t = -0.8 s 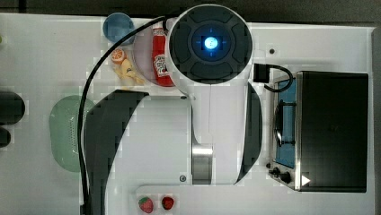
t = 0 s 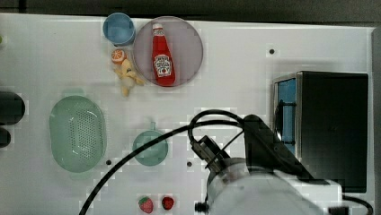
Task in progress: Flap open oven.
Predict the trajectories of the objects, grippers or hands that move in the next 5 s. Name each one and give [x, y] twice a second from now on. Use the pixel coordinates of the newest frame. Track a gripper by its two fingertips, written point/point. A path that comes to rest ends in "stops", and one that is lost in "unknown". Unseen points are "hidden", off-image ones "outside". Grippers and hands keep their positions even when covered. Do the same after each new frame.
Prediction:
blue oven door with black handle: [285, 123] [285, 123] [285, 123] [285, 123] [285, 123] [285, 123] [285, 123] [283, 123] [262, 121] [255, 121] [252, 121]
gripper: [235, 178]/[211, 151] [233, 163]/[224, 152] [265, 152]/[253, 144] [303, 130]/[292, 126] [307, 130]/[296, 128] [298, 128]/[287, 126] [297, 126]/[287, 126] [288, 122]/[278, 122] [252, 120]/[244, 121] [229, 125]/[224, 126] [229, 122]/[224, 124]

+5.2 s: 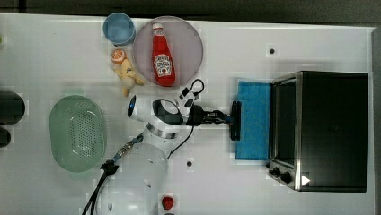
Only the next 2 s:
gripper: [228, 120]/[223, 121] [214, 111]/[208, 110] [204, 92]/[196, 87] [216, 94]/[208, 87] [212, 109]/[204, 100]

